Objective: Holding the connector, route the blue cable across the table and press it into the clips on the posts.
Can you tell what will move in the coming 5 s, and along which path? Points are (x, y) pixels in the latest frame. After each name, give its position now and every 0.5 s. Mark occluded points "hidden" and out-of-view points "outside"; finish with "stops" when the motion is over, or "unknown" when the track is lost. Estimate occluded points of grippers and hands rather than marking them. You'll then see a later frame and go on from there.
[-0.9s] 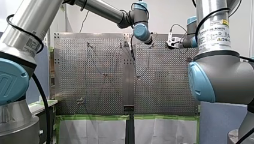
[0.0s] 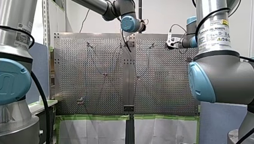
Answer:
robot's left gripper: (144, 26) (142, 31) (140, 41) (137, 53) (132, 64) (126, 75) (125, 77) stops

